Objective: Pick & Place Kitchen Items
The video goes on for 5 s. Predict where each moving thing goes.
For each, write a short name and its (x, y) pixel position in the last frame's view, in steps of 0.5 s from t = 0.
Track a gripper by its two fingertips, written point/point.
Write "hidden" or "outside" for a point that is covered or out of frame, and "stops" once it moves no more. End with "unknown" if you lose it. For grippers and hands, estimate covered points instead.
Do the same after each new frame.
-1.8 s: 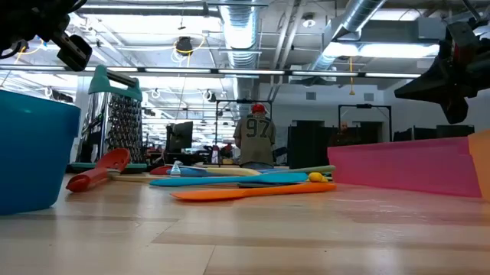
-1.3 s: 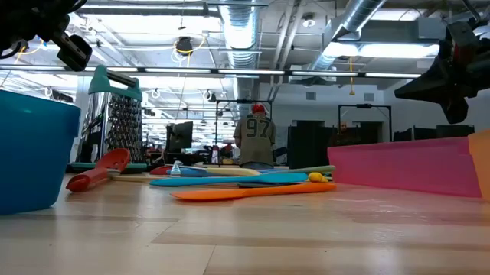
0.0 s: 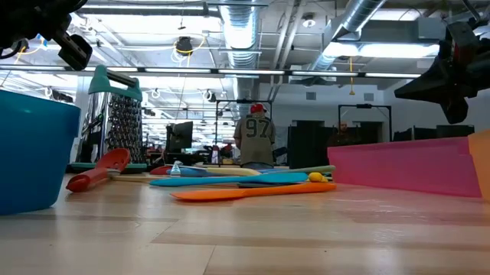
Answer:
red slotted spoon: (101, 169) (101, 169) (101, 169) (101, 169) (101, 169) (101, 169) (101, 169) (101, 169) (101, 169) (99, 169) (109, 161)
robot's left gripper: outside outside outside outside outside outside (136, 86)/(150, 78) (108, 129)/(136, 127) (87, 155)/(124, 154) (82, 179)/(121, 175) (76, 185)/(93, 185)
robot's right gripper: (395, 94)/(395, 94) (395, 94)/(395, 94) (395, 94)/(395, 94) (395, 94)/(395, 94) (393, 90)/(393, 90) (390, 70)/(390, 70) (390, 70)/(390, 70) (390, 74)/(390, 74) stops

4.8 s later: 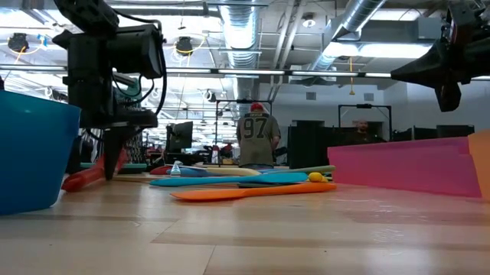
red slotted spoon: (96, 170) (127, 147) (158, 125) (182, 107) hidden hidden hidden (194, 5) (102, 14) (28, 21) hidden
robot's left gripper: (71, 185)/(100, 184) (91, 182)/(94, 182) (152, 157)/(155, 156) (203, 96)/(205, 94) outside outside outside outside outside outside outside

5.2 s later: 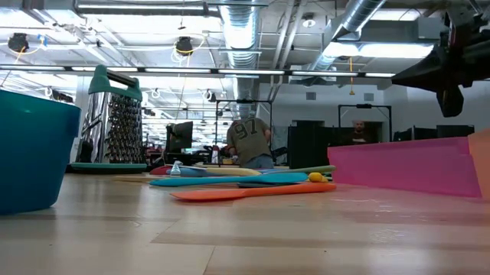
red slotted spoon: hidden hidden hidden (32, 73) (44, 78) hidden hidden hidden hidden hidden hidden
blue plastic bin: (35, 150) (35, 150) (35, 150) (54, 152) (57, 152) (57, 152) (62, 151) stops
robot's left gripper: outside outside outside outside outside outside outside outside outside (205, 2)/outside (190, 107)/(208, 89)

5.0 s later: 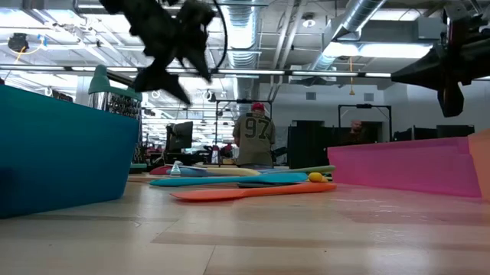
white and teal utensil: (175, 170) (175, 170) (175, 170) (175, 170) (176, 156) hidden hidden hidden hidden hidden hidden
robot's left gripper: (190, 107)/(208, 89) (169, 129)/(191, 121) (165, 159)/(189, 155) (168, 179)/(186, 177) (185, 164)/(186, 163) (197, 102)/(198, 101) outside outside outside outside outside
robot's right gripper: (391, 78)/(391, 78) (391, 79)/(391, 79) (391, 81)/(391, 81) (391, 81)/(391, 81) (391, 82)/(391, 82) (391, 81)/(391, 81) (389, 74)/(389, 74) (387, 72)/(387, 72) (387, 42)/(387, 52) outside/(366, 3) outside

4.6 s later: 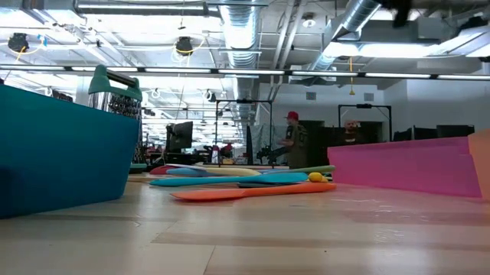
robot's right gripper: outside outside outside outside outside outside outside outside outside (398, 35)/(398, 35) (426, 101)/(426, 101)

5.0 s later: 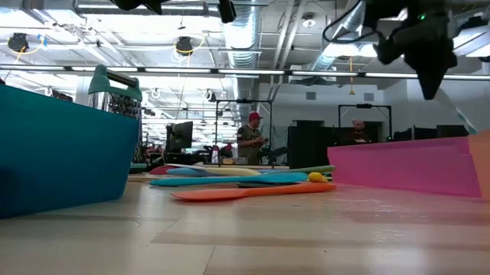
white and teal utensil: (456, 113) (438, 133) hidden hidden hidden hidden hidden hidden hidden hidden hidden
cream-handled utensil: (220, 170) (220, 170) (220, 170) (220, 170) (220, 170) (220, 170) (220, 170) (220, 170) (222, 170) (219, 170) (228, 140)
robot's left gripper: outside outside outside outside (260, 19)/outside (241, 81)/(241, 67) (238, 144)/(236, 140) (237, 154)/(231, 155) (233, 177)/(228, 180) (230, 180)/(229, 180) (232, 155)/(232, 155)
robot's right gripper: (426, 101)/(426, 101) (404, 127)/(404, 127) (380, 148)/(380, 148) (373, 154)/(373, 154) (370, 128)/(373, 128) (370, 37)/(377, 51) (382, 20)/(388, 38) (376, 28)/(383, 44) stops

